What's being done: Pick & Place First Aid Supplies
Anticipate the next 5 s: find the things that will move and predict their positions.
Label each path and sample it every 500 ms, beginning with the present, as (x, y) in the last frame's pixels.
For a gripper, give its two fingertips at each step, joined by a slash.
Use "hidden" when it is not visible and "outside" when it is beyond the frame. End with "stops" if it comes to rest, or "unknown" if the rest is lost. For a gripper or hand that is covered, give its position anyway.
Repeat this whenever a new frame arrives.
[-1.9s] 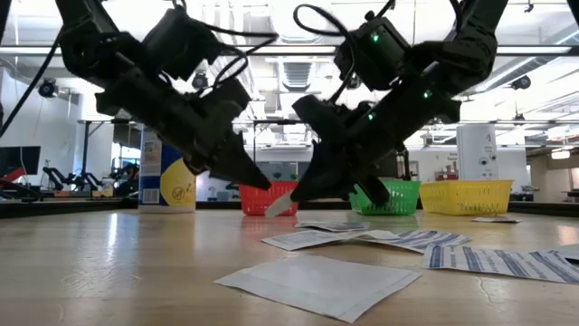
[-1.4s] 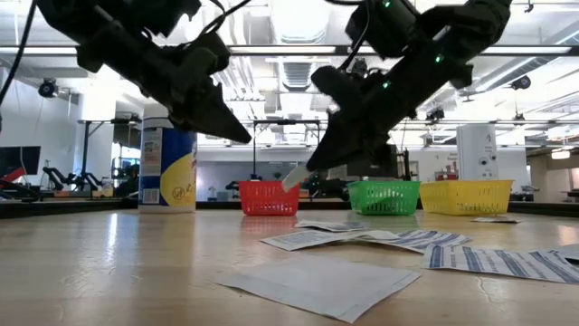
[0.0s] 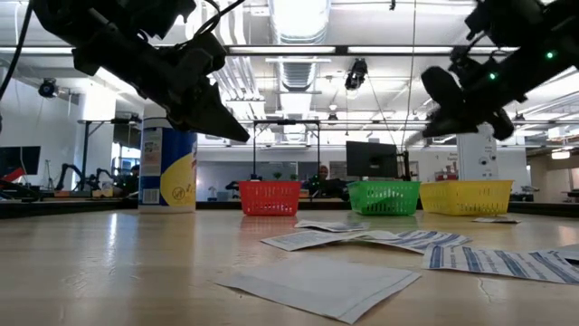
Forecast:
small white packet: (415, 138) (442, 161) (451, 179) hidden hidden hidden hidden hidden hidden hidden hidden
white square wipe packet: (302, 239) (302, 239) (302, 239) (302, 239) (302, 239) (302, 239) (302, 239) (313, 236) (322, 234) stops
robot's left gripper: (244, 135)/(244, 135) (244, 135)/(244, 135) (244, 143)/(244, 143) (260, 162)/(260, 162) (293, 172)/(293, 172) (299, 167)/(299, 167) (286, 197)/(286, 197) (285, 235)/(285, 235) (296, 238)/(296, 238) stops
robot's right gripper: (421, 134)/(421, 134) (450, 159)/(450, 159) (456, 173)/(456, 173) (456, 179)/(462, 180) (425, 150)/(434, 153) (413, 139)/(419, 142) (390, 144)/(395, 146) (370, 134)/(375, 139) (351, 165)/(356, 172) (333, 183)/(342, 193) (327, 209)/(338, 218)

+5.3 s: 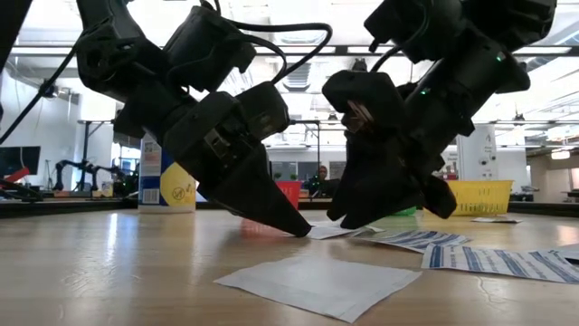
white square wipe packet: (324, 232) (322, 229) (322, 218) (324, 217) (324, 217) (330, 196) (330, 160) (338, 140) (364, 146) (371, 168) hidden
robot's left gripper: (294, 240)/(294, 240) (293, 241)/(293, 241) (293, 241)/(293, 241) (293, 240)/(293, 240) (296, 227)/(296, 227) (284, 204)/(284, 204) (252, 159)/(252, 159) (231, 159)/(231, 159) stops
robot's right gripper: (332, 220)/(343, 229) (332, 221)/(344, 232) (315, 204)/(325, 218) (322, 215)/(328, 222) (325, 219)/(325, 219) (345, 211)/(345, 211) (334, 156)/(334, 156) (337, 133)/(337, 133) (365, 143)/(365, 143) (373, 167)/(373, 167) (376, 177)/(380, 178)

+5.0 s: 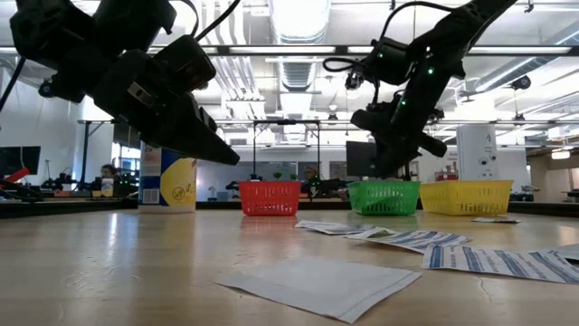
white square wipe packet: (319, 224) (319, 224) (319, 224) (320, 224) (321, 224) (320, 224) (313, 224) (305, 223) (303, 223) stops
blue and white packet: (341, 229) (341, 229) (341, 229) (341, 229) (341, 229) (340, 229) (336, 228) (328, 226) (327, 226) stops
robot's left gripper: (235, 156)/(235, 156) (244, 154)/(244, 154) (278, 175)/(278, 175) (299, 194)/(299, 194) (302, 203)/(302, 203) (302, 220)/(302, 220) (281, 241)/(281, 241) (265, 253)/(265, 253) (263, 256)/(263, 256) (256, 261)/(256, 261) (254, 263)/(254, 263)
robot's right gripper: (376, 177)/(380, 178) (377, 157)/(385, 161) (377, 142)/(382, 145) (362, 140)/(367, 143) (350, 174)/(355, 176) (347, 179)/(351, 182) (346, 184)/(353, 189) (331, 172)/(341, 180) (332, 174)/(342, 182) (316, 214)/(327, 220) (313, 214)/(325, 223)

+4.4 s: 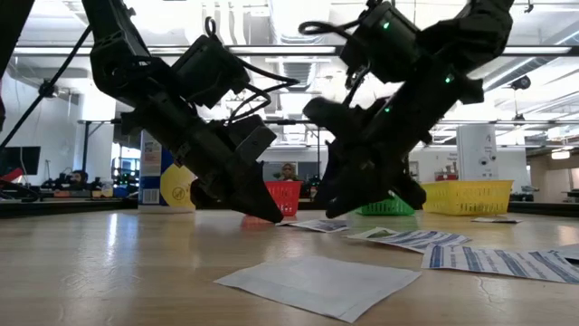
white square wipe packet: (299, 223) (299, 223) (298, 223) (298, 223) (297, 216) (295, 217) (294, 210) (312, 200) (342, 165) (357, 109) (367, 122)
robot's left gripper: (256, 261)/(256, 261) (255, 262)/(255, 262) (254, 264)/(254, 264) (253, 262)/(254, 262) (253, 263)/(253, 263) (257, 259)/(257, 259) (270, 224)/(270, 224) (267, 208)/(267, 208) (266, 185)/(266, 185) (241, 150)/(241, 150) (233, 130)/(233, 130)
robot's right gripper: (316, 208)/(327, 215) (313, 214)/(325, 223) (313, 213)/(324, 223) (312, 214)/(323, 224) (290, 220)/(302, 229) (292, 215)/(296, 218) (293, 214)/(293, 214) (309, 202)/(309, 202) (348, 171)/(348, 171) (362, 116)/(362, 116) (367, 123)/(367, 124)

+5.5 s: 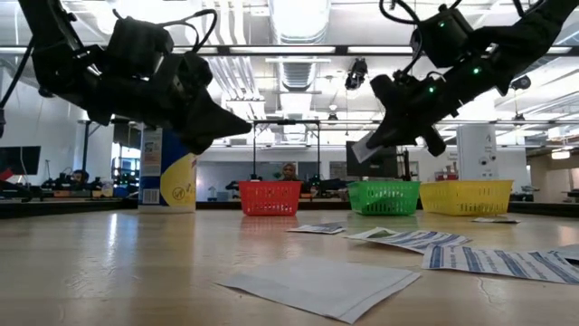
white square wipe packet: (366, 147) (370, 153) (374, 162) (381, 168) hidden hidden hidden hidden hidden hidden hidden
small printed white packet: (496, 220) (496, 220) (496, 220) (496, 220) (496, 220) (496, 220) (496, 220) (496, 220) (496, 220) (491, 220) (468, 219)
robot's left gripper: (248, 126)/(248, 126) (247, 126)/(247, 126) (255, 105)/(255, 105) (254, 107)/(254, 107) (259, 98)/(259, 98) (258, 103)/(258, 103) (256, 115)/(256, 115) (260, 109)/(260, 109) (266, 100)/(265, 100) (262, 99)/(262, 99) (270, 138)/(270, 138)
robot's right gripper: (367, 146)/(367, 146) (369, 149)/(369, 149) (375, 161)/(375, 161) (381, 169)/(381, 169) (382, 169)/(386, 172) (381, 140)/(386, 147) (417, 148)/(420, 153) (469, 185)/(472, 186) (498, 205)/(499, 206) (505, 220)/(505, 220) (484, 224)/(484, 224)

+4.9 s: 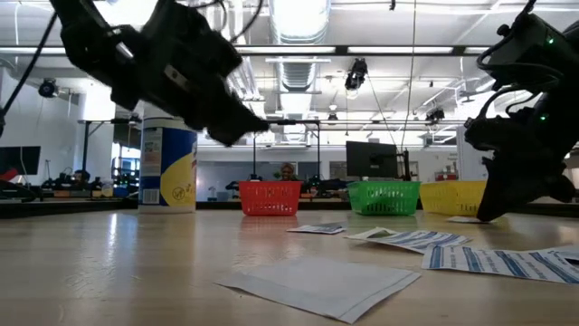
small printed white packet: (470, 219) (457, 220) (426, 221) (395, 221) (371, 222) stops
robot's left gripper: (264, 121)/(264, 121) (304, 160)/(304, 160) (318, 176)/(318, 176) (325, 169)/(325, 169) (323, 175)/(323, 175) (328, 175)/(328, 175) (331, 173)/(331, 173) (355, 197)/(355, 197) (343, 222)/(343, 222) (335, 237)/(335, 237) (331, 241)/(331, 241)
robot's right gripper: (484, 224)/(484, 224) (474, 223)/(474, 223) (441, 234)/(441, 234) (403, 236)/(403, 236) (382, 226)/(382, 226) (369, 192)/(369, 192) (373, 182)/(373, 182) (376, 184)/(376, 185) (388, 193)/(388, 193) (395, 198)/(391, 196) (405, 227)/(391, 217)

